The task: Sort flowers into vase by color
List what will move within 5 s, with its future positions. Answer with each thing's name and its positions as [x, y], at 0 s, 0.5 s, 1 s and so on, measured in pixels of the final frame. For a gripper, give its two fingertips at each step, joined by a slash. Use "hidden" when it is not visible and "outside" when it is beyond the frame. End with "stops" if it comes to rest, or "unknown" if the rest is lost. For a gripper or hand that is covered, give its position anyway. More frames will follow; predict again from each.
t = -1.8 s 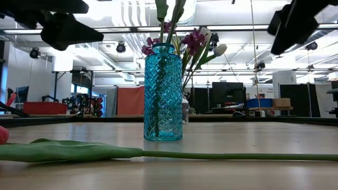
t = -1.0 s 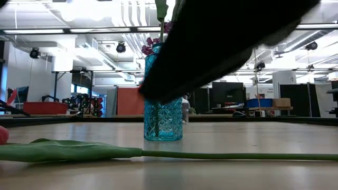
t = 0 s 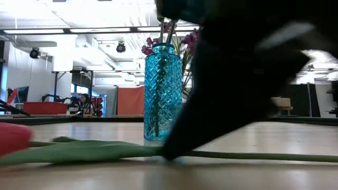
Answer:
red tulip with green stem: [164, 151] [244, 81] [286, 20] [199, 13] [167, 26] [166, 31] [166, 31] [166, 29] [161, 33] [163, 40] [163, 42]
robot's right gripper: [173, 141]/[173, 141] [218, 9]/[218, 9] outside outside outside outside outside outside outside outside outside

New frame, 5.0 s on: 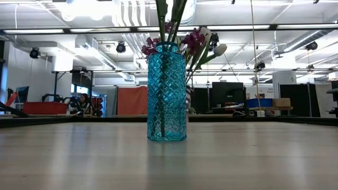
red tulip with green stem: [163, 42] [163, 42] [162, 42] [162, 44] [162, 45] [165, 47] [170, 48] [170, 49] [168, 52] stops

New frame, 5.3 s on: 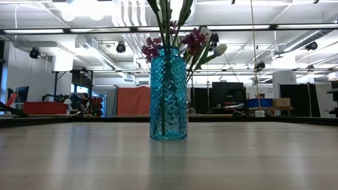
robot's left gripper: outside outside outside outside outside outside outside [62, 18]/[62, 18] [61, 36]/[61, 36] [72, 41]/[72, 41] [80, 46]/[80, 46]
robot's right gripper: outside outside outside outside outside outside outside outside outside outside/[265, 10] outside/[277, 6]

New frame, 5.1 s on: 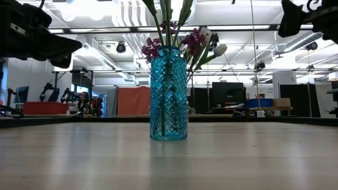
robot's right gripper: outside/[279, 5] [300, 7]/[270, 22] [297, 17]/[267, 35] stops

